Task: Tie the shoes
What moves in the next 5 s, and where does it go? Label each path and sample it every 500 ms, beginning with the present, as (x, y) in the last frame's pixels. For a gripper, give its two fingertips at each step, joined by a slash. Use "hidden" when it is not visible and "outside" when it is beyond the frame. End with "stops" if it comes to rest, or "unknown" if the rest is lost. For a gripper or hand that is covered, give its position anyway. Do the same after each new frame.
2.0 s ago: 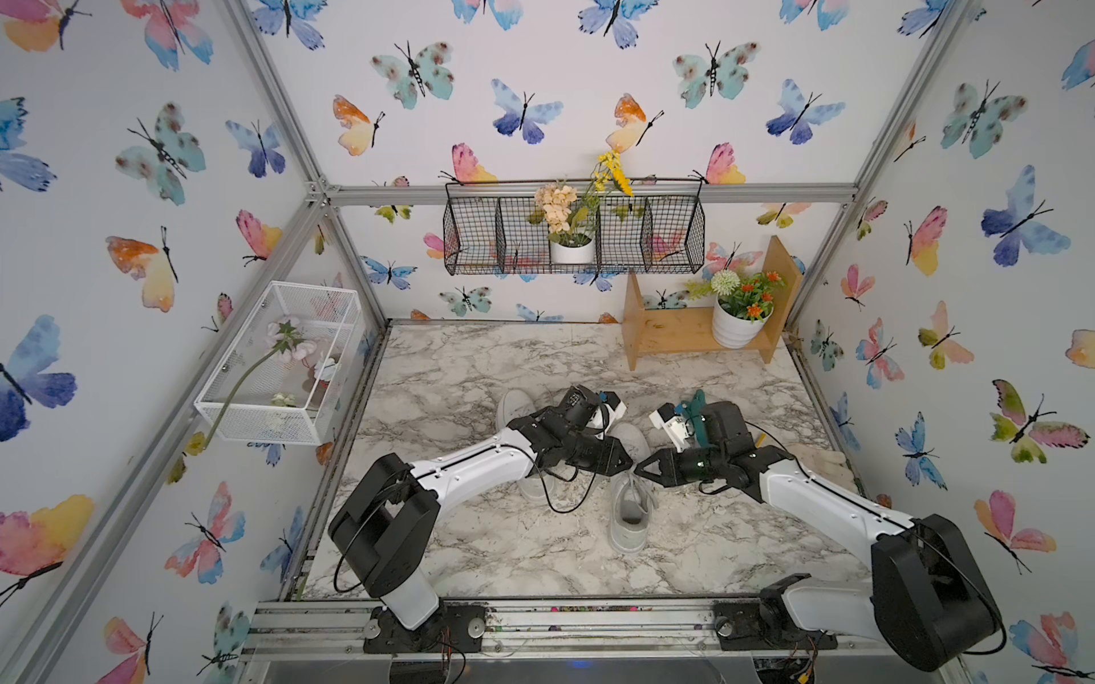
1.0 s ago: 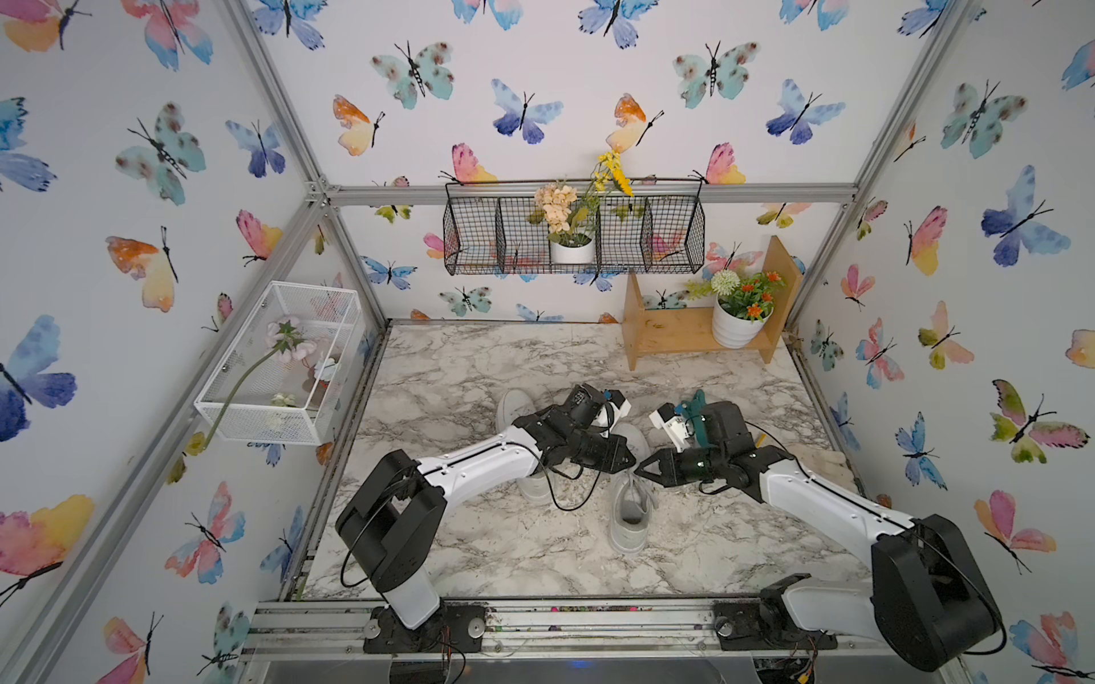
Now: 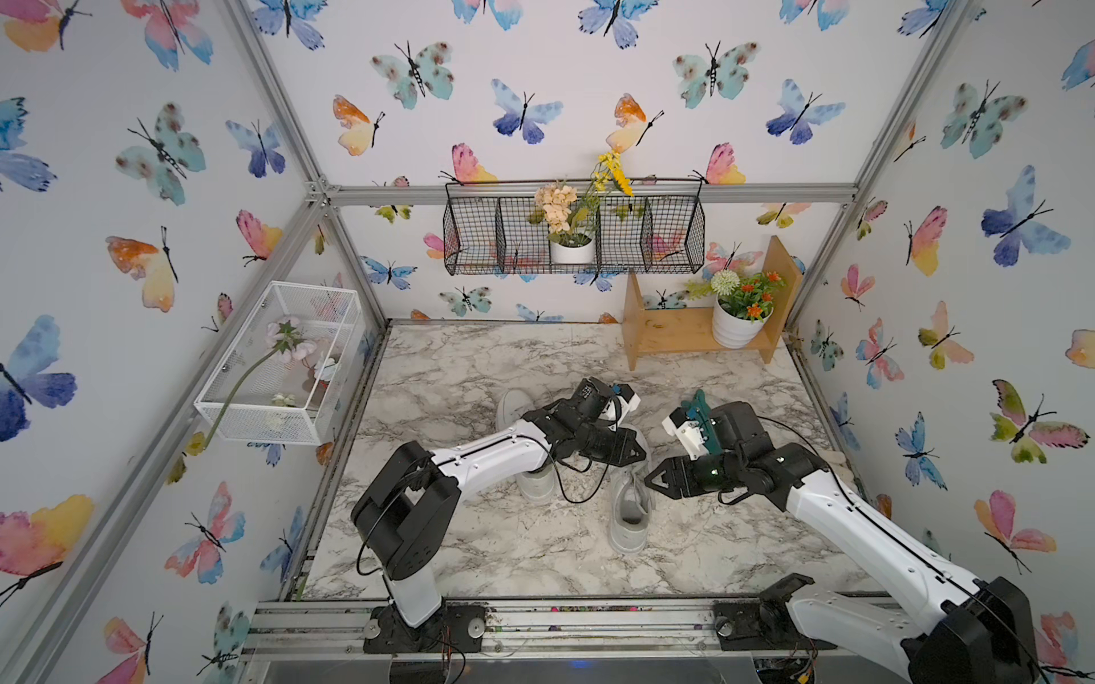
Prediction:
left gripper: (647, 457)/(647, 453) (645, 455)/(645, 451) (643, 455)/(643, 451) (632, 456)/(632, 453) (620, 457)/(620, 453) (606, 455)/(606, 451) (587, 450)/(587, 446) (577, 448)/(577, 445) (576, 445)/(576, 442) (575, 443)/(575, 439) (611, 422)/(611, 419)
right gripper: (645, 484)/(645, 477) (630, 504)/(626, 496) (628, 510)/(626, 504) (642, 490)/(640, 485) (662, 472)/(660, 467) (684, 462)/(683, 457) (693, 465)/(691, 460) (700, 463)/(698, 458) (693, 454)/(691, 449) (686, 445)/(684, 439) (671, 421)/(671, 416)

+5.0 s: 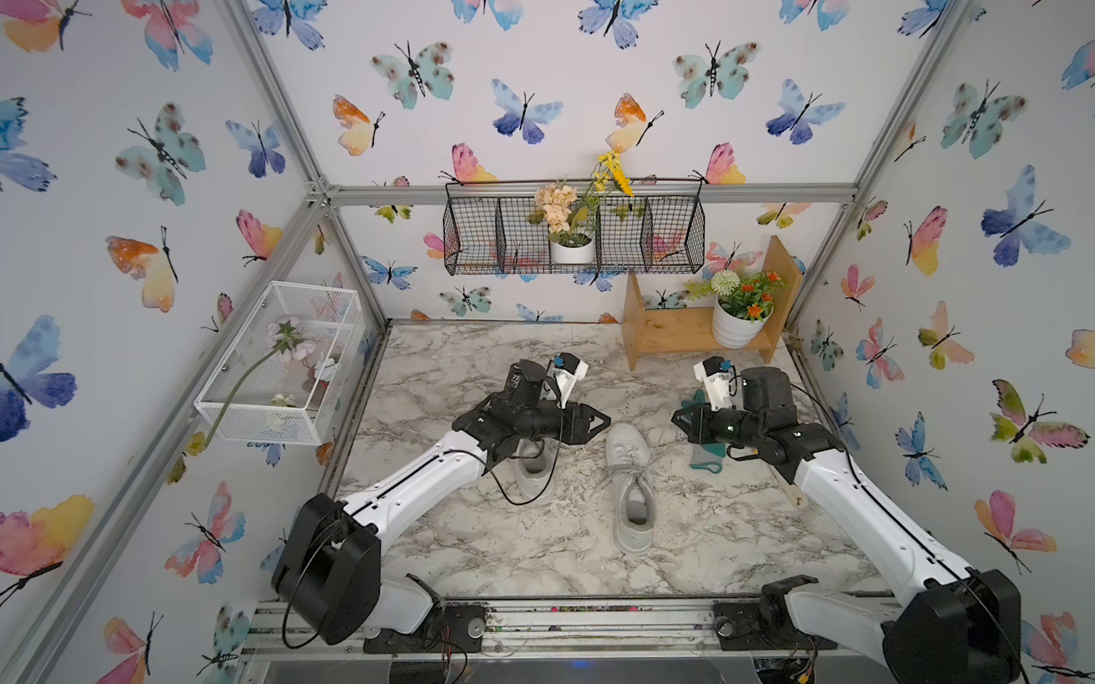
left gripper: (611, 422)/(611, 419) (672, 441)/(672, 438) (661, 438)/(661, 434) (650, 435)/(650, 431) (643, 433)/(643, 429) (643, 433)/(643, 429) (643, 433)/(643, 429) (647, 434)/(647, 430) (654, 437)/(654, 434) stops
right gripper: (671, 421)/(671, 416) (669, 421)/(669, 416) (676, 444)/(672, 432) (683, 468)/(676, 448) (683, 481)/(675, 455) (663, 480)/(659, 456) (658, 466)/(656, 454) (676, 457)/(676, 451) (691, 459)/(691, 453) (691, 450)/(681, 432) (672, 441)/(660, 419)

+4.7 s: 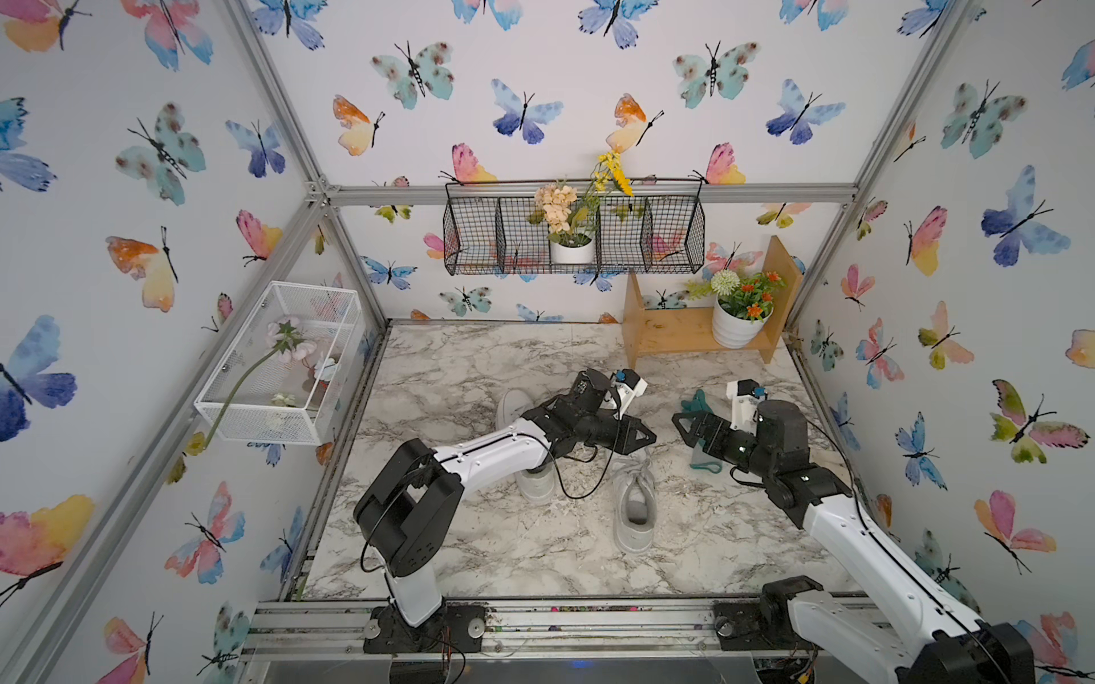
left gripper: (657, 439)/(657, 436) (657, 439)/(657, 436) (660, 441)/(660, 438) (659, 441)/(659, 438) (609, 451)/(609, 446) (614, 446)/(614, 441) (619, 446)/(619, 439) (626, 450)/(625, 444) (635, 457)/(633, 450) (631, 458)/(631, 454) (617, 458)/(617, 455)
right gripper: (688, 443)/(672, 417) (662, 439)/(652, 421) (643, 431)/(643, 419) (648, 421)/(648, 417) (653, 421)/(653, 417) (654, 421)/(654, 417) (654, 421)/(654, 417) (654, 421)/(654, 417) (654, 421)/(654, 417) (654, 422)/(654, 419) (665, 432)/(665, 429)

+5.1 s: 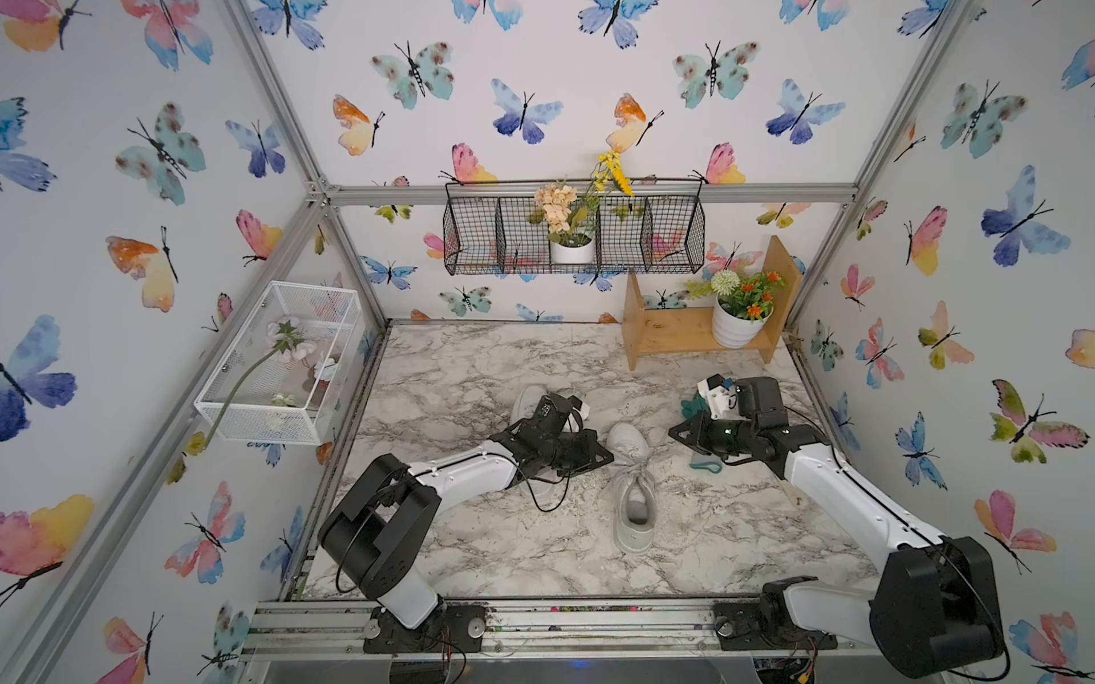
light grey sneaker: (633, 487) (633, 487) (633, 487) (633, 487) (633, 487) (633, 487) (633, 487) (634, 483) (660, 447) (675, 425) (674, 426)
left gripper: (614, 458)/(614, 455) (595, 453)/(595, 450) (587, 452)/(587, 448) (581, 450)/(581, 446) (580, 450)/(580, 446) (577, 433)/(579, 426) (527, 424)/(530, 411) (509, 441)/(513, 427) (510, 455)/(513, 442) (516, 457)/(518, 446) (521, 459)/(522, 449)
right gripper: (667, 434)/(667, 431) (688, 443)/(688, 439) (699, 449)/(699, 445) (701, 451)/(701, 447) (701, 453)/(701, 449) (696, 437)/(695, 426) (649, 471)/(646, 459) (645, 495)/(642, 487) (670, 468)/(668, 461) (684, 435)/(681, 423) (650, 426)/(645, 411)

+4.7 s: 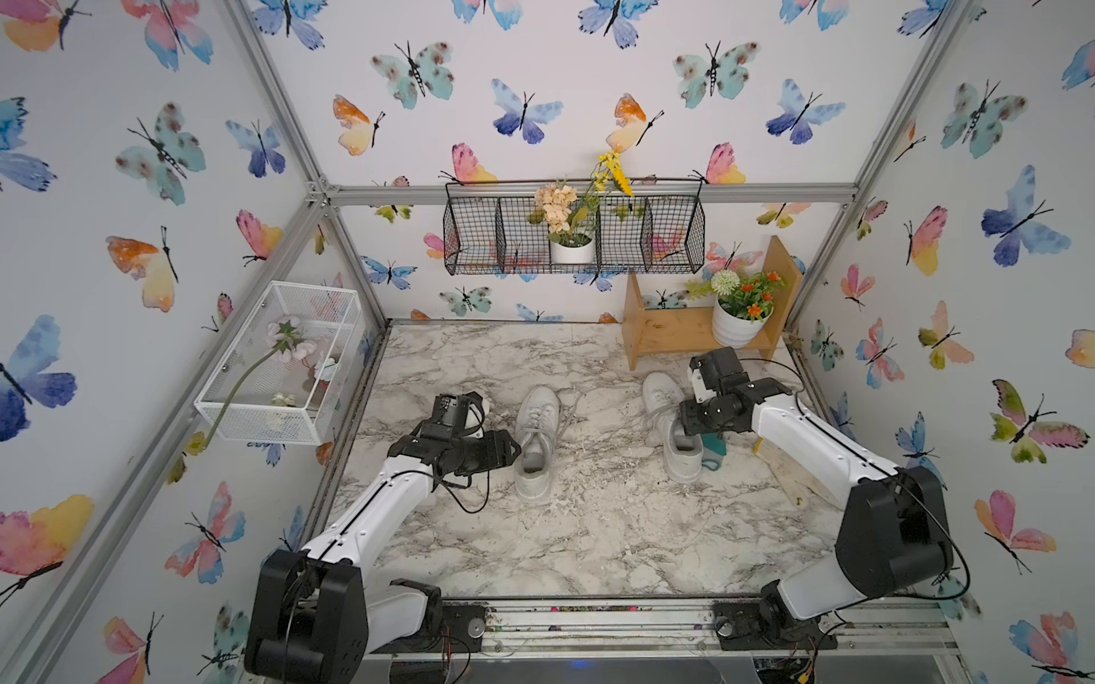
light grey sneaker: (536, 443) (536, 443) (534, 441) (515, 445) (514, 452) (527, 460) stops
left gripper: (518, 457)/(520, 446) (522, 460)/(524, 450) (522, 460)/(522, 453) (513, 466)/(513, 459) (518, 476)/(518, 469) (532, 487)/(532, 481) (529, 469)/(529, 457) (512, 450)/(513, 438) (542, 431)/(544, 420) (571, 412)/(575, 402) (583, 393)/(583, 387)
right gripper: (684, 429)/(679, 414) (627, 423)/(622, 409) (585, 408)/(580, 395) (575, 412)/(570, 398) (591, 427)/(586, 413) (618, 445)/(613, 431) (618, 439)/(611, 424) (585, 393)/(578, 378) (582, 381)/(576, 367) (578, 369)/(573, 356) (570, 368)/(567, 359)

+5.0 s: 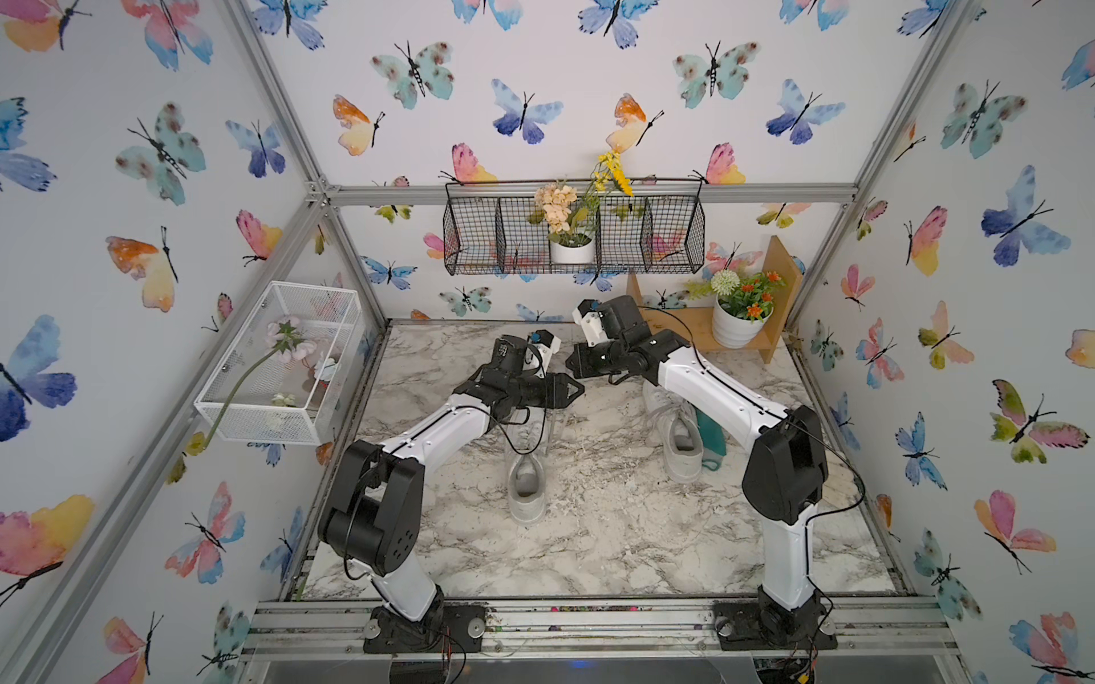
left gripper: (583, 392)/(583, 386) (557, 384)/(557, 380) (538, 375)/(538, 372) (535, 372)/(535, 369) (537, 374)/(537, 371) (574, 373)/(574, 370) (586, 389)/(587, 383) (559, 383)/(560, 376) (594, 361)/(596, 354) (581, 365)/(583, 358) (559, 391)/(559, 384)
right gripper: (570, 368)/(566, 359) (581, 368)/(580, 361) (574, 384)/(572, 377) (562, 405)/(558, 398) (567, 417)/(564, 411) (597, 388)/(595, 383) (590, 367)/(590, 362) (575, 348)/(575, 343) (600, 345)/(600, 342) (605, 345)/(605, 342) (581, 322)/(581, 317)

